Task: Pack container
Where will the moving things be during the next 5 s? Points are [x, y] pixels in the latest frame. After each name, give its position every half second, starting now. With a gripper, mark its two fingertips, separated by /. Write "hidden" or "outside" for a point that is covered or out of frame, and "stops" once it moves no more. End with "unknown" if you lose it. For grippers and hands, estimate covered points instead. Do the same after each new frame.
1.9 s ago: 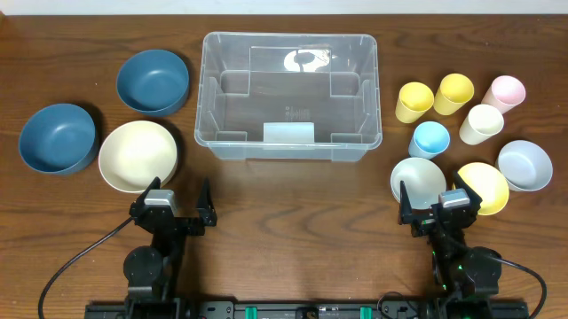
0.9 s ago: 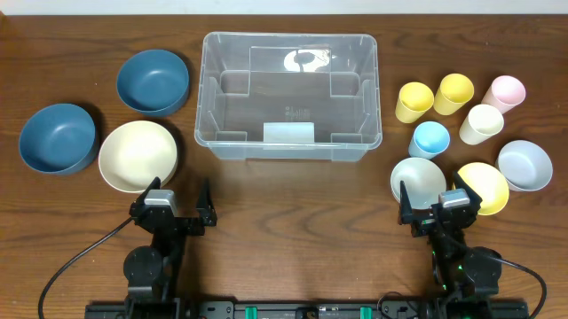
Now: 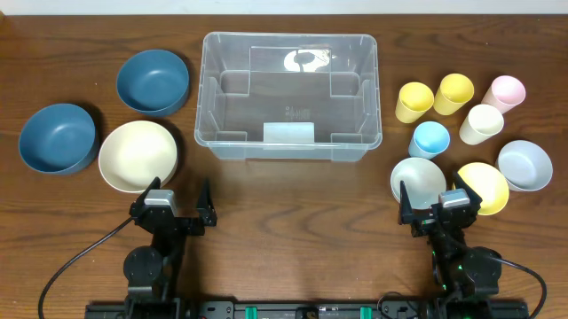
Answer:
small white bowl: [418, 183] [418, 183] [418, 183] [418, 183] [418, 183] [418, 183] [418, 183] [418, 183] [418, 183] [417, 187] [395, 199]
robot's right gripper: [401, 182]/[451, 173] [401, 182]/[451, 173] [401, 182]/[451, 173] [401, 182]/[451, 173] [406, 175]/[456, 165] [416, 151]/[468, 147] [397, 164]/[438, 173] [419, 191]/[448, 221] [417, 199]/[432, 222] [422, 212]/[429, 222] [406, 218]/[408, 220]

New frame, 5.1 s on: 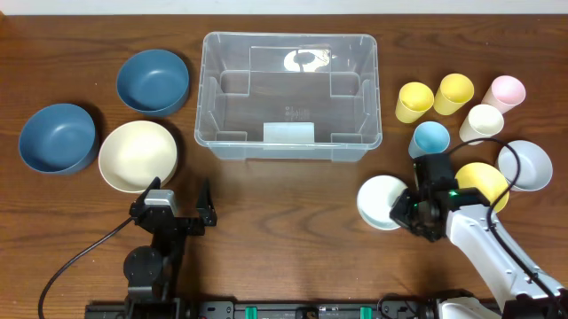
small white bowl: [384, 202] [361, 214] [315, 214] [302, 114] [300, 77] [312, 81] [324, 84] [329, 85] stops
robot's right gripper: [399, 219]/[400, 220] [381, 225]/[381, 225] [338, 210]/[338, 210] [328, 108]/[328, 108] [329, 70]/[329, 70] [342, 75]/[342, 75] [345, 83]/[346, 83] [342, 83]/[356, 80] [321, 60]/[352, 59] [412, 57]/[452, 66] [493, 166]/[519, 189]

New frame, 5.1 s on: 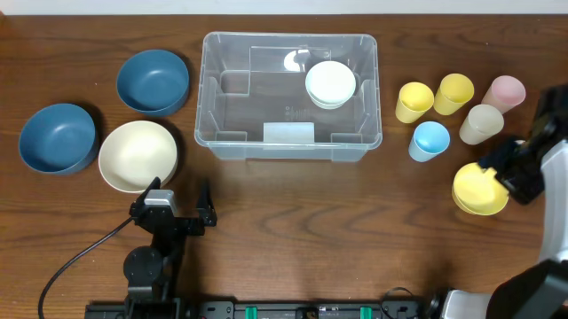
small yellow bowl: [481, 189] [481, 189] [478, 195] [474, 201] [456, 167] [428, 106] [379, 78] [339, 59] [331, 74] hidden [328, 87]
robot's right gripper: [484, 170]/[508, 192] [461, 172]/[484, 185] [451, 190]/[460, 194] [453, 194]/[453, 194] [445, 165]/[445, 165] [379, 102]/[379, 102] [318, 80]/[318, 80] [312, 77]/[312, 77] [308, 96]/[308, 96] [302, 101]/[332, 86] [286, 69]/[305, 58]

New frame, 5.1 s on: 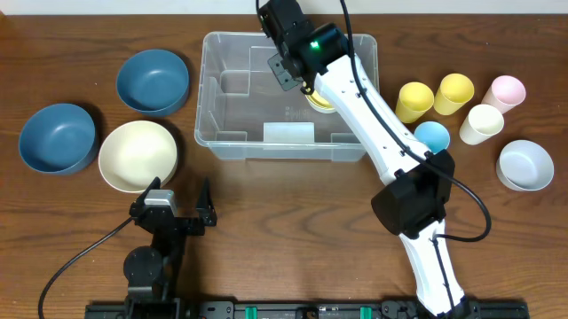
small grey bowl: [524, 166] [524, 166] [524, 166] [524, 166] [524, 166] [524, 166] [524, 166] [524, 166] [524, 166] [524, 166] [514, 172]
robot's right gripper: [291, 67]/[302, 61] [300, 70]/[305, 68] [310, 67]/[314, 65] [307, 73]/[312, 70] [306, 75]/[323, 67] [361, 47]/[399, 44] [474, 66]/[516, 81] [516, 157]/[548, 181] [501, 143]/[532, 163] [489, 151]/[517, 168] [483, 167]/[498, 175]

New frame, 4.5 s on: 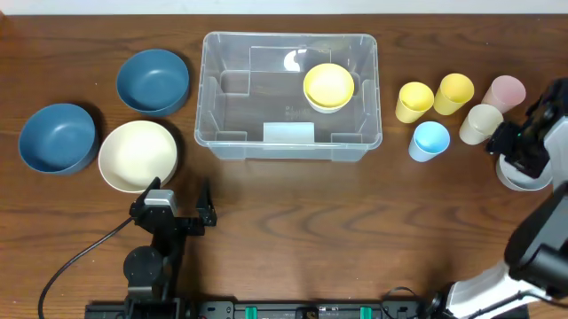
small grey bowl: [524, 166] [514, 172] [504, 178] [495, 183] hidden hidden [344, 56] hidden [329, 90] stops
robot's right gripper: [489, 151]/[517, 168] [483, 167]/[498, 175] [476, 176]/[476, 176] [478, 163]/[478, 163] [430, 120]/[430, 120] [337, 74]/[337, 74] [313, 77]/[313, 77] [312, 91]/[312, 91] [302, 98]/[327, 83] [295, 77]/[324, 60] [309, 81]/[353, 66]

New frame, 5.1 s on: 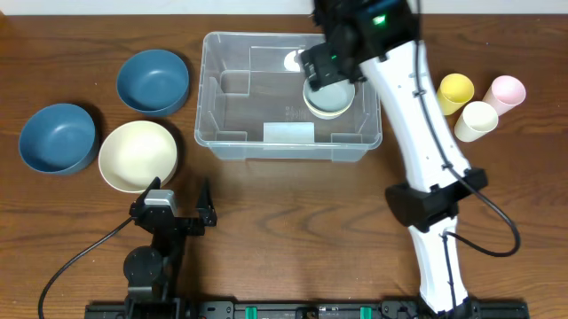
light blue cup: hidden [429, 142] [429, 142] [429, 142] [425, 141] [422, 146] [426, 127] [382, 110] [332, 112] [327, 121] [322, 127]
robot's right gripper: [318, 74]/[362, 63] [378, 87]/[418, 85] [419, 114]/[451, 120] [441, 132]/[465, 143] [434, 138]/[450, 145] [438, 145]/[438, 145] [449, 140]/[449, 140] [374, 92]/[374, 92] [347, 115]/[347, 115] [342, 124]/[342, 124] [334, 128]/[334, 128]

